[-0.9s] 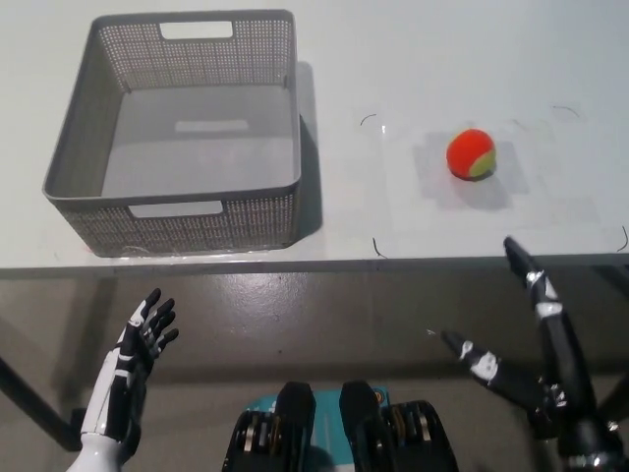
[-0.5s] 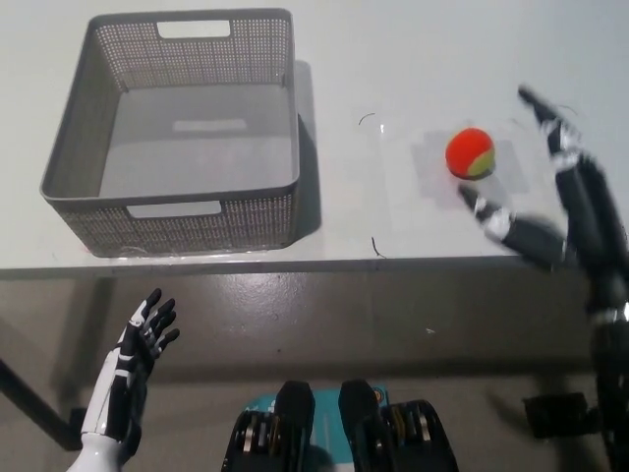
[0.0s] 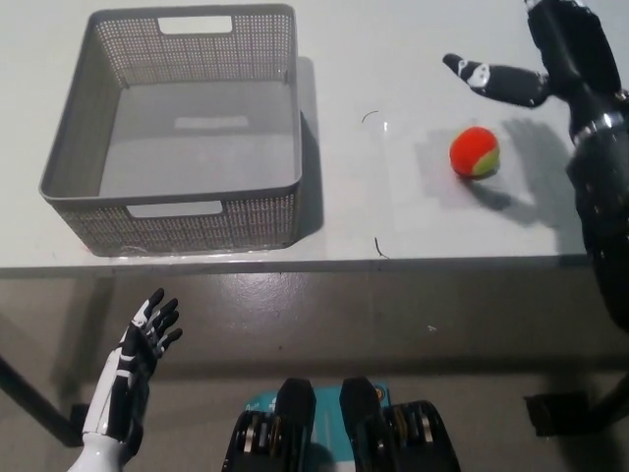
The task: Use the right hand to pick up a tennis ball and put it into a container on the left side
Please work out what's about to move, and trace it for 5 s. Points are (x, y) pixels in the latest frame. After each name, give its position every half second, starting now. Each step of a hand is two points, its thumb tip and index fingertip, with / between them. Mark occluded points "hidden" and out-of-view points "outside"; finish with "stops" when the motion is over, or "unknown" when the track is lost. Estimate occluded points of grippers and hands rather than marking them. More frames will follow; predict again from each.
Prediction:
orange and yellow tennis ball: (475, 152) (474, 151) (474, 151) (474, 151) (474, 151) (482, 144) (488, 134) (480, 70) hidden (174, 9) (191, 98)
left hand: (148, 304)/(162, 289) (149, 303)/(163, 289) (149, 303)/(163, 289) (149, 303)/(163, 289) (149, 302)/(163, 288) (149, 297)/(163, 283) (148, 295)/(163, 281) stops
right hand: (444, 59)/(496, 0) (443, 65)/(482, 0) (448, 104)/(487, 52) (445, 148)/(481, 104) (447, 166)/(481, 121) (462, 164)/(484, 119) (470, 149)/(489, 109) (458, 84)/(483, 44) (354, 14)/(375, 6) (193, 33)/(203, 0) (158, 88)/(167, 22)

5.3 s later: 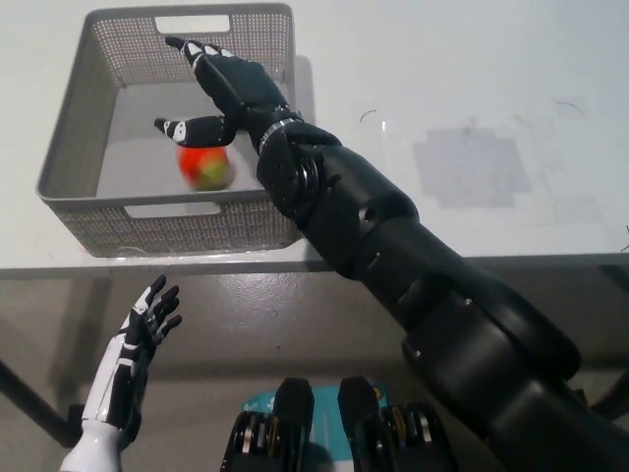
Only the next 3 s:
orange and yellow tennis ball: (203, 164) (215, 135) (214, 124) stops
right hand: (156, 123)/(166, 39) (165, 100)/(184, 0) (213, 68)/(272, 0) (402, 236)/(456, 123) (456, 362)/(504, 259) (439, 381)/(483, 283) (430, 383)/(471, 284)

